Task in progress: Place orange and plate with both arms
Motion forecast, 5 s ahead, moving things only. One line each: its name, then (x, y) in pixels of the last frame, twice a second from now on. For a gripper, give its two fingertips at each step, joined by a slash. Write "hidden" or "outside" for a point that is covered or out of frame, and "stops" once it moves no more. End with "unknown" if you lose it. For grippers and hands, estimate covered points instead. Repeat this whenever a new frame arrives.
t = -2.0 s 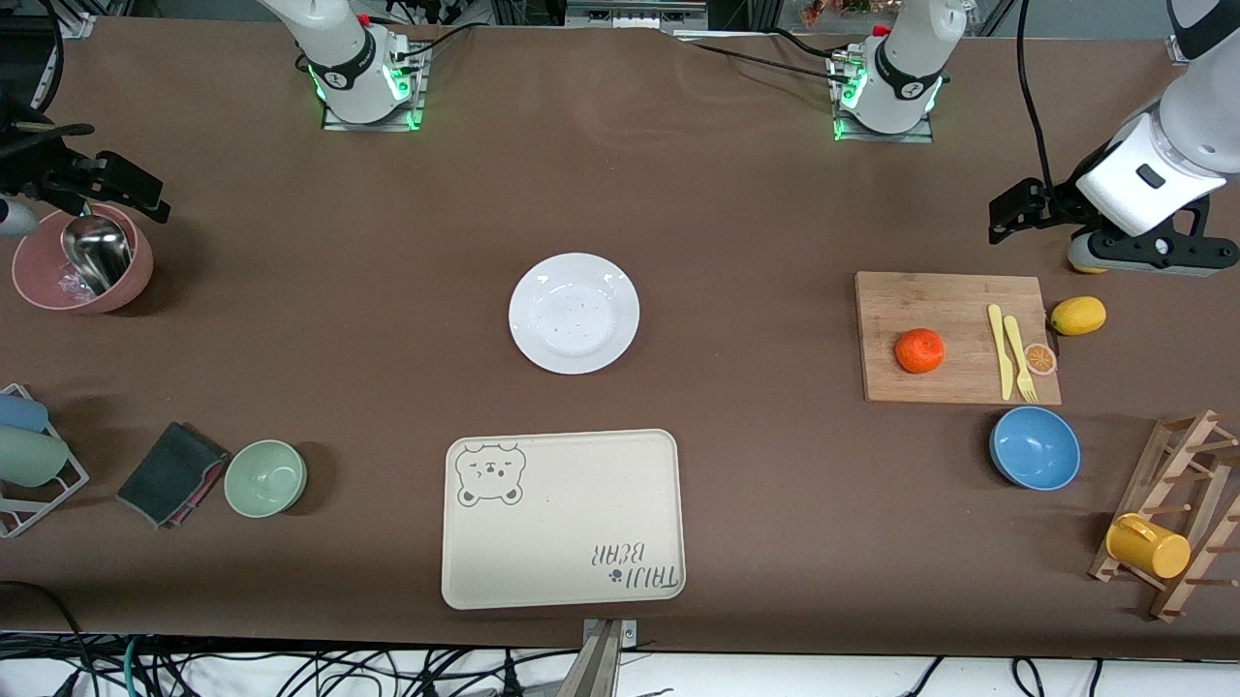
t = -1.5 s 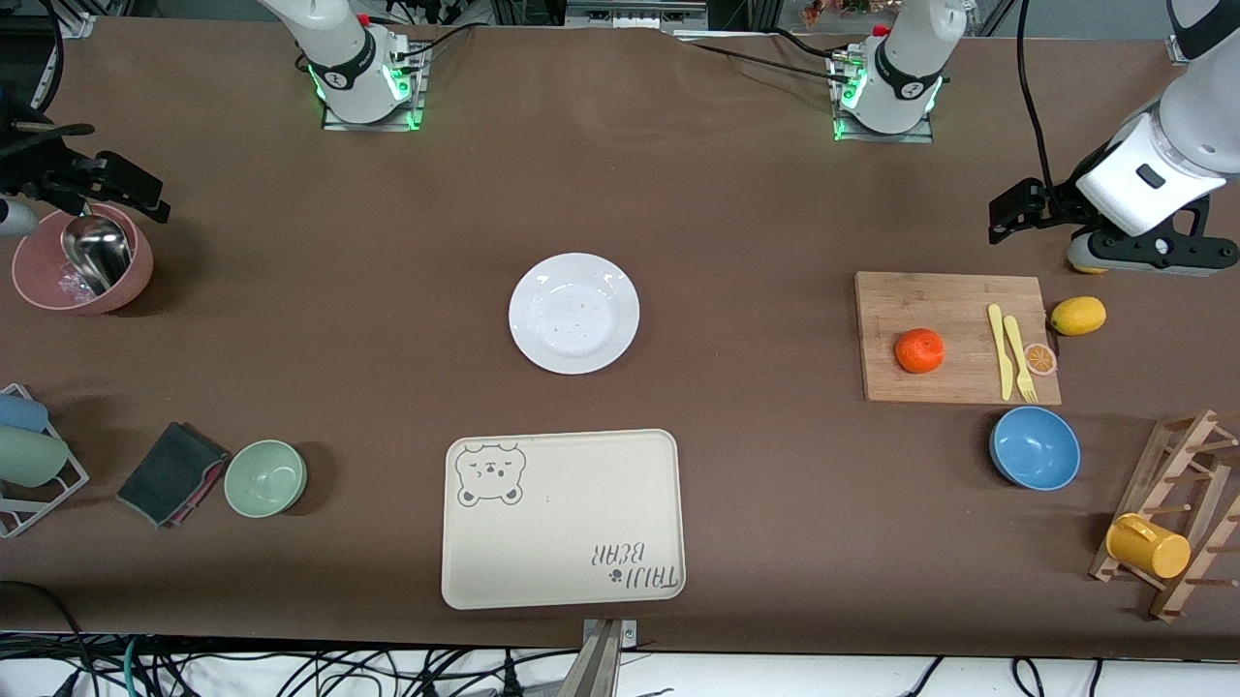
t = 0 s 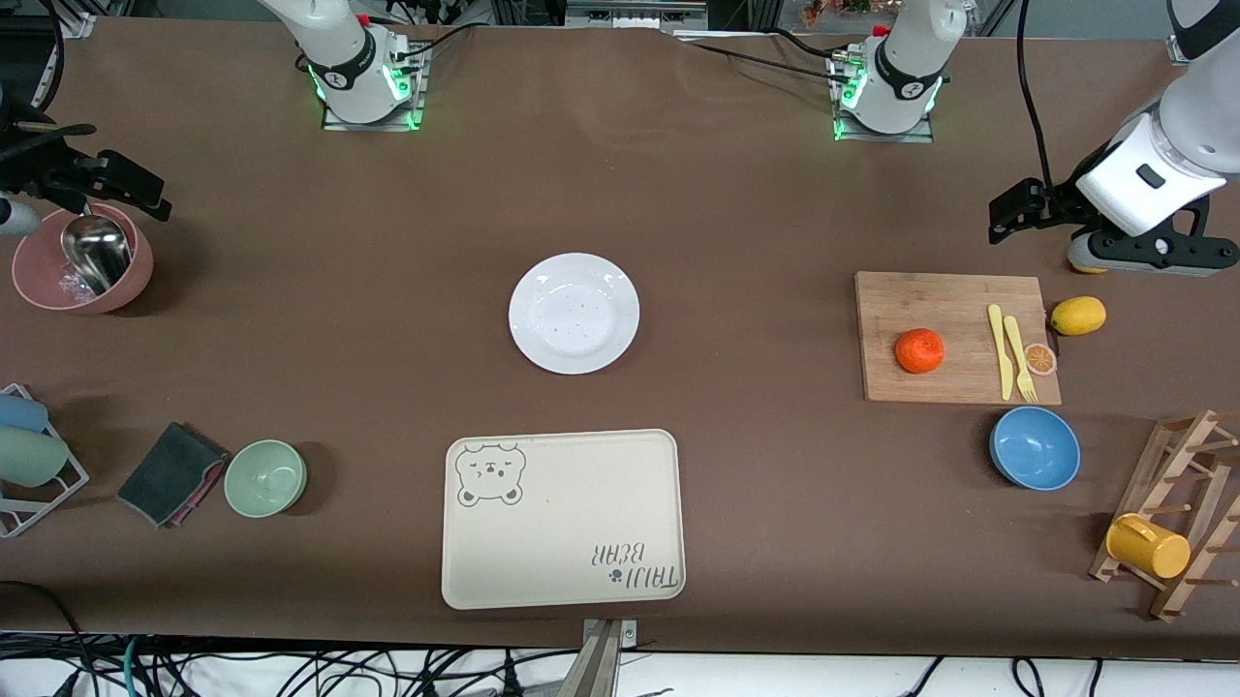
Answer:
orange: (920, 350) (920, 350) (920, 350) (920, 350) (920, 350) (912, 348) (888, 342) (755, 317) (622, 292) (578, 302) (585, 308)
robot's left gripper: (994, 235)/(1070, 242) (994, 236)/(1069, 242) (953, 270)/(1020, 278) (939, 335)/(1001, 341) (905, 346)/(959, 351) (897, 349)/(943, 353) (875, 336)/(920, 339) (750, 304)/(794, 295) (582, 272)/(622, 256) (567, 309)/(603, 293) (567, 314)/(612, 293)
robot's right gripper: (86, 207)/(164, 213) (86, 207)/(164, 213) (86, 207)/(164, 213) (87, 207)/(164, 213) (87, 207)/(164, 213) (86, 207)/(163, 213) (84, 206)/(161, 213) (84, 206)/(161, 213) (86, 204)/(163, 211) (114, 222)/(187, 228) (201, 257)/(259, 259)

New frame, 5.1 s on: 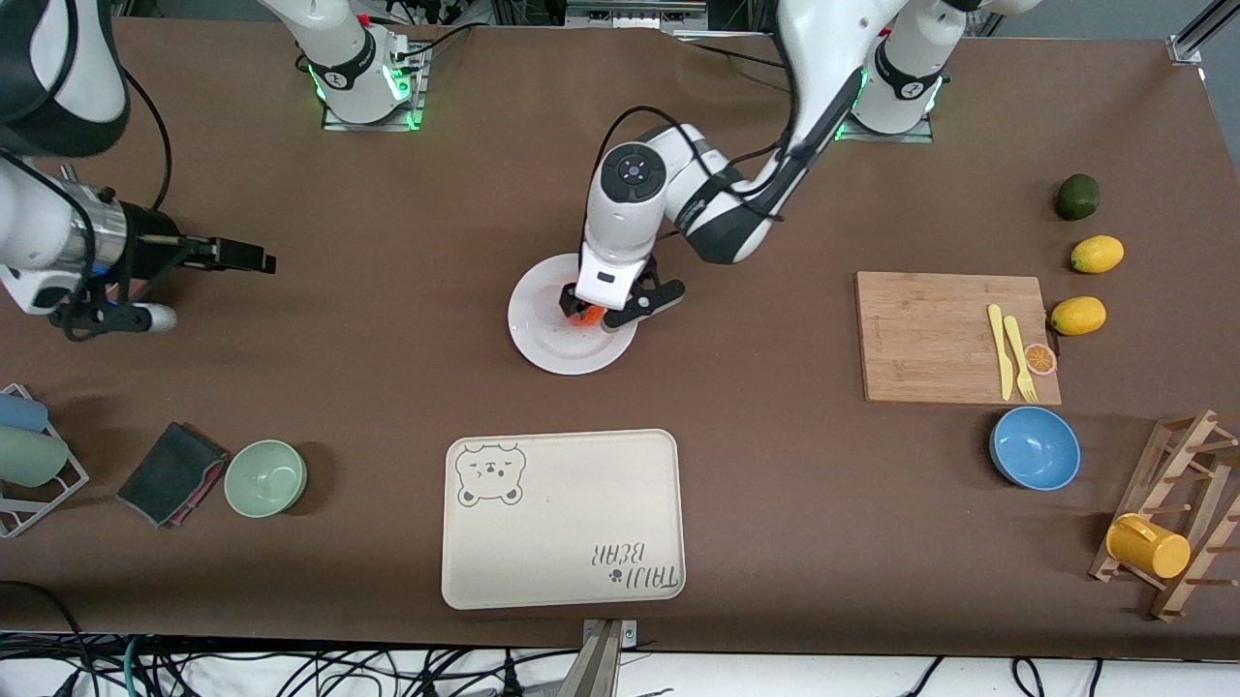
robot's left gripper: (583, 311)/(631, 289) (695, 313)/(754, 302) (853, 315)/(921, 323) (958, 253)/(1033, 260) (1000, 247)/(1077, 251) stops
robot's right gripper: (216, 264)/(273, 266) (296, 289)/(345, 291) (356, 274)/(400, 276) (414, 279)/(455, 277) (464, 293)/(503, 292) (490, 312)/(528, 311) (501, 314)/(536, 313) (513, 319)/(543, 318) (531, 326)/(539, 326) stops

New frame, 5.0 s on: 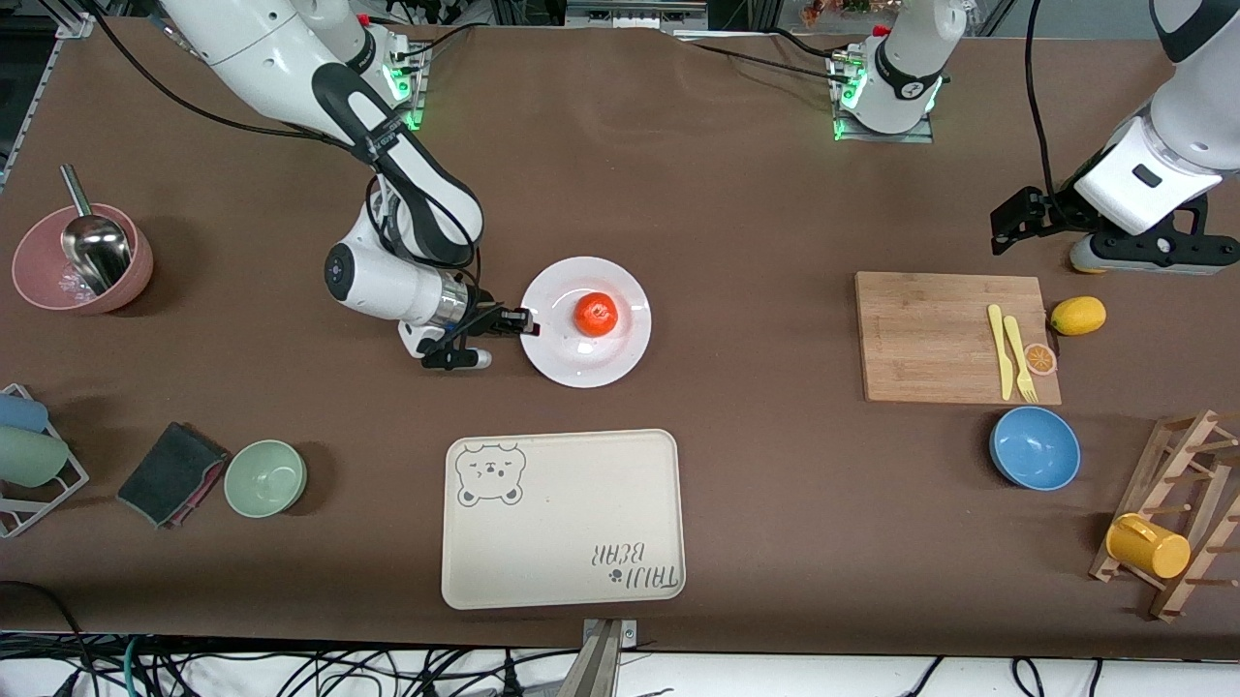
orange: (595, 314) (586, 321) (592, 338) (598, 357) (600, 373) (588, 392) (568, 416) (555, 475) (552, 495) stops
white plate: (585, 321) (576, 329) (575, 341) (574, 354) (573, 363) (565, 374) (546, 396) (534, 458) (533, 478) stops
robot's right gripper: (531, 331)/(536, 331) (523, 339)/(527, 339) (519, 350)/(523, 350) (521, 361)/(525, 361) (521, 363)/(525, 363) (521, 368)/(524, 368) (489, 395)/(492, 394) (479, 457)/(481, 457) (479, 478)/(481, 478) (479, 478)/(481, 478) (466, 480)/(482, 478)

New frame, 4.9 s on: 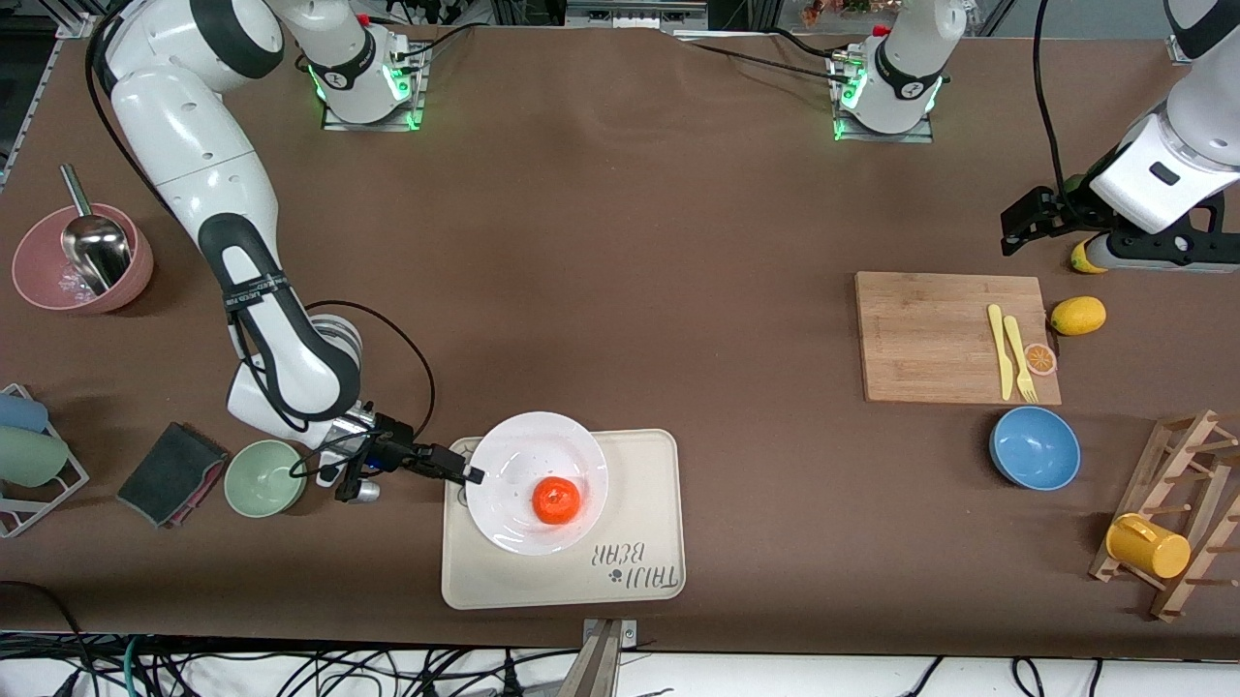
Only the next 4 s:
robot's right gripper: (469, 479)/(482, 478) (446, 494)/(469, 486) (389, 490)/(418, 469) (314, 439)/(354, 420) (290, 390)/(341, 381) (274, 351)/(333, 347) (244, 292)/(310, 292) (154, 220)/(227, 222) (122, 203)/(196, 204)

